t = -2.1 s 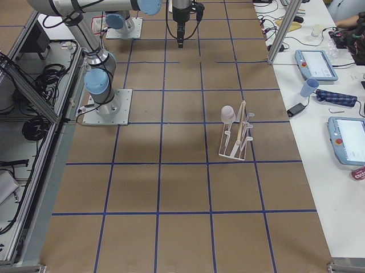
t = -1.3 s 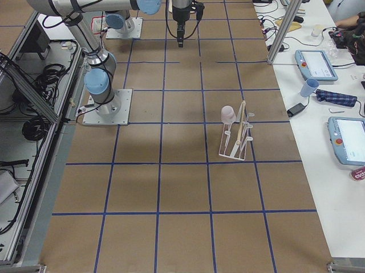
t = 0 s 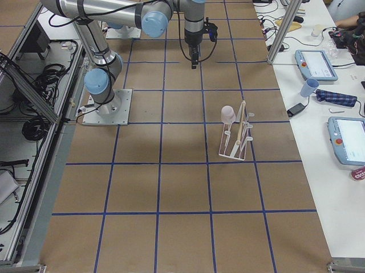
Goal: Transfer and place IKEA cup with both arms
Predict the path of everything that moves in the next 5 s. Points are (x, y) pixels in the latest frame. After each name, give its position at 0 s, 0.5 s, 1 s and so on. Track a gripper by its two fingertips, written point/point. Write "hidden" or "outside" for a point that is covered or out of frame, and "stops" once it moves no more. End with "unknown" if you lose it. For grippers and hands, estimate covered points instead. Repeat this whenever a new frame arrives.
robot's right gripper: (191, 55)/(193, 67) (201, 70)/(207, 82) (209, 85)/(218, 96) (214, 96)/(224, 107) (218, 102)/(229, 113) (220, 104)/(230, 115) (221, 106)/(231, 117) (221, 106)/(232, 117) (221, 108)/(230, 118) stops

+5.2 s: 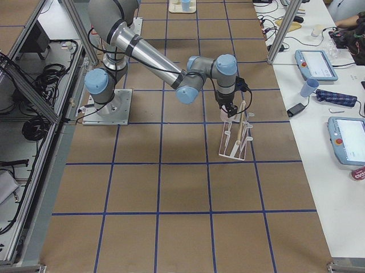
pale pink cup: (228, 113) (225, 109) (222, 105) (218, 93) (211, 62) (204, 32) (201, 16) (199, 11) (196, 9) stops
robot's left gripper: outside outside outside outside outside (200, 0)/outside (199, 3)/outside (196, 5)/outside (198, 7)/outside (195, 9)/outside (195, 6)/outside
robot's right gripper: (222, 109)/(230, 117) (222, 106)/(230, 114) (219, 102)/(226, 110) (212, 91)/(220, 99) (203, 60)/(210, 70) (197, 28)/(201, 41) (197, 10)/(199, 23) (195, 9)/(195, 22) (193, 7)/(192, 19) (191, 3)/(191, 15) (191, 2)/(190, 14)

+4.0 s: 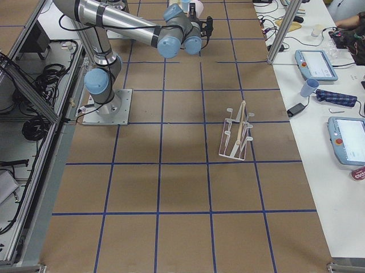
robot's left gripper: (198, 7)/outside (194, 9)/outside (195, 5)/outside (196, 1)/(196, 1) (195, 0)/outside (195, 3)/(195, 2) (197, 2)/(197, 2) outside outside outside outside
robot's right gripper: (193, 6)/(192, 19) (191, 2)/(191, 15) (191, 2)/(191, 14) (191, 2)/(191, 15) outside/(190, 17) (195, 9)/(192, 27) (192, 18)/(188, 36) (186, 28)/(182, 45) (178, 31)/(174, 45) (176, 34)/(172, 45) (180, 39)/(177, 50)

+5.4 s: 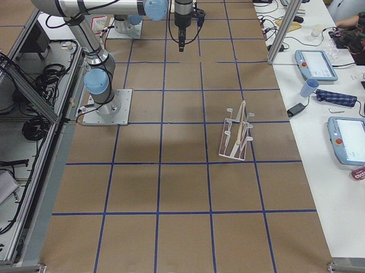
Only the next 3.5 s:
robot's left gripper: outside (176, 0)/(176, 1) (175, 2)/(175, 3) outside/(174, 3) outside outside outside outside

